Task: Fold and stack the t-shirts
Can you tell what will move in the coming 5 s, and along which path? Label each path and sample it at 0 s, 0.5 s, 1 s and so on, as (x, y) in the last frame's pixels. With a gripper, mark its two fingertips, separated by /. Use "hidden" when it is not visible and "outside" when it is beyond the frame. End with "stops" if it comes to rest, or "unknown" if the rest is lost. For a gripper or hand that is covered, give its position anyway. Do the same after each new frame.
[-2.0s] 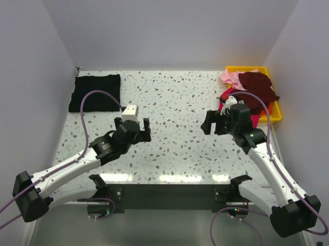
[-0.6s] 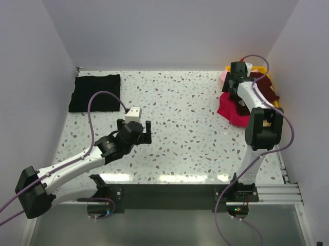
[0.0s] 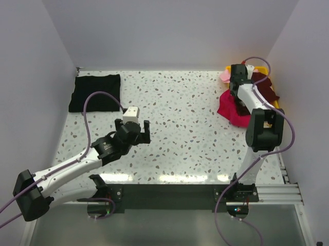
maroon t-shirt: (256, 91) (253, 91) (243, 81) (203, 84) (177, 108) (182, 126) (183, 128) (183, 128) (183, 128) (183, 127) (187, 122)
robot's left gripper: (130, 130)/(149, 132) (129, 132)/(148, 133) (129, 133)/(148, 134) (128, 131)/(146, 132) (127, 130)/(145, 131) (130, 142)/(146, 143) (131, 152)/(147, 152) (116, 138)/(133, 133) (114, 135)/(131, 131) stops
robot's right gripper: (240, 95)/(241, 95) (262, 72)/(262, 72) (264, 40)/(264, 40) (206, 30)/(206, 30) (205, 67)/(206, 67) (208, 104)/(224, 107) (182, 130)/(195, 128) (147, 167)/(158, 159) (146, 165)/(156, 158) (161, 159)/(161, 159) (216, 133)/(216, 133)

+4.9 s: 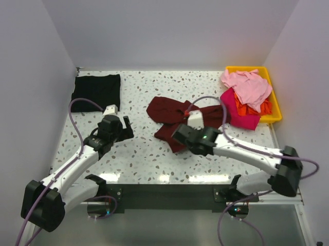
maroon t-shirt: (185, 122) (194, 123) (199, 127) (202, 129) (202, 129) (202, 129) (193, 128) (174, 126) (173, 133) (174, 139) (174, 139)
robot's left gripper: (115, 134)/(132, 131) (117, 134)/(134, 131) (125, 134)/(141, 133) (162, 121)/(178, 123) (184, 118)/(199, 121) (188, 123)/(198, 125) (189, 121)/(189, 121) (165, 100)/(165, 100) (202, 142)/(202, 143) (166, 126)/(181, 135) (122, 139)/(139, 138)
robot's right gripper: (197, 142)/(197, 142) (245, 130)/(246, 130) (243, 125)/(255, 128) (226, 132)/(240, 134) (226, 129)/(237, 132) (225, 130)/(231, 132) (228, 132)/(228, 132) (232, 121)/(232, 121) (232, 121)/(232, 121) (207, 128)/(211, 128) (193, 152)/(200, 150)

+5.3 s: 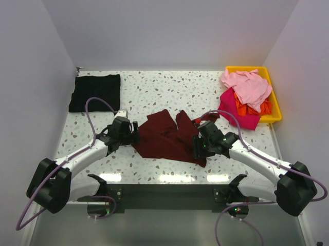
maroon t-shirt: (174, 139) (174, 139) (174, 135) (175, 133) (176, 131) (179, 130) stops
robot's left gripper: (122, 139)/(138, 137) (121, 141)/(138, 139) (124, 142)/(138, 140) (138, 141)/(140, 141) (136, 127)/(136, 127) (132, 132)/(145, 131) (134, 143)/(146, 144) (137, 143)/(147, 143) (139, 140)/(149, 141) stops
robot's right gripper: (193, 156)/(200, 155) (196, 160)/(197, 160) (210, 126)/(210, 126) (218, 124)/(218, 124) (224, 114)/(224, 114) (222, 116)/(222, 116) (220, 118)/(220, 118) stops

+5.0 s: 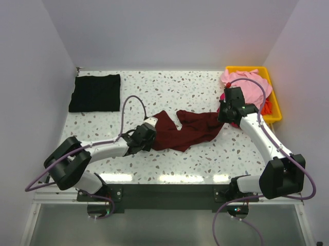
maroon t-shirt: (180, 131) (180, 131) (180, 131) (180, 131) (180, 131) (180, 132) (180, 135) (181, 138) (178, 142) stops
robot's left gripper: (141, 141)/(149, 144) (148, 140)/(151, 141) (142, 143)/(142, 143) (135, 144)/(142, 145) (134, 143)/(144, 145) (135, 144)/(146, 146) (137, 136)/(137, 136) (132, 141)/(135, 141) (137, 136)/(143, 137) (136, 167)/(147, 169) (140, 170)/(150, 170)
robot's right gripper: (221, 119)/(221, 119) (221, 119)/(221, 119) (224, 120)/(224, 120) (224, 121)/(224, 121) (224, 123)/(224, 123) (224, 125)/(224, 125) (230, 125)/(230, 125) (233, 133)/(233, 133) (223, 134)/(223, 134) stops

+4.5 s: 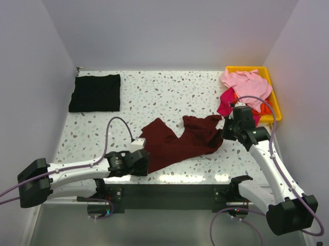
maroon t-shirt: (178, 142) (178, 142) (179, 140) (177, 125) (177, 99) (182, 107) (181, 123) (183, 116) (185, 109) (182, 114) (177, 117)
robot's left gripper: (136, 168)/(147, 170) (141, 170)/(149, 170) (144, 169)/(144, 169) (129, 110)/(129, 110) (91, 55)/(91, 55) (65, 53)/(65, 53) (117, 53)/(117, 53) (102, 50)/(102, 50) (68, 53)/(68, 53) (102, 54)/(102, 54) (96, 68)/(114, 67)
robot's right gripper: (222, 133)/(222, 133) (222, 133)/(222, 133) (222, 132)/(222, 132) (225, 99)/(225, 99) (257, 60)/(257, 60) (300, 61)/(301, 61) (237, 56)/(237, 56) (247, 54)/(247, 54) (299, 49)/(299, 49) (267, 41)/(268, 41) (192, 56)/(208, 56)

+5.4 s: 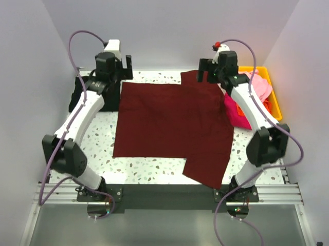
robot's left gripper: (110, 69)/(129, 69) (121, 108)/(138, 108) (113, 127)/(130, 123) (105, 152)/(119, 143) (108, 157)/(117, 150) (109, 156)/(116, 152) (112, 154)/(117, 151) (117, 151)/(117, 151) (119, 148)/(119, 148) (114, 143)/(114, 143) (115, 131)/(115, 131)
robot's right gripper: (198, 76)/(215, 76) (196, 106)/(212, 106) (196, 116)/(211, 117) (199, 120)/(214, 121) (199, 123)/(214, 125) (199, 125)/(214, 128) (200, 126)/(215, 128) (200, 129)/(215, 132) (197, 136)/(212, 139) (190, 128)/(204, 130) (198, 126)/(215, 129)

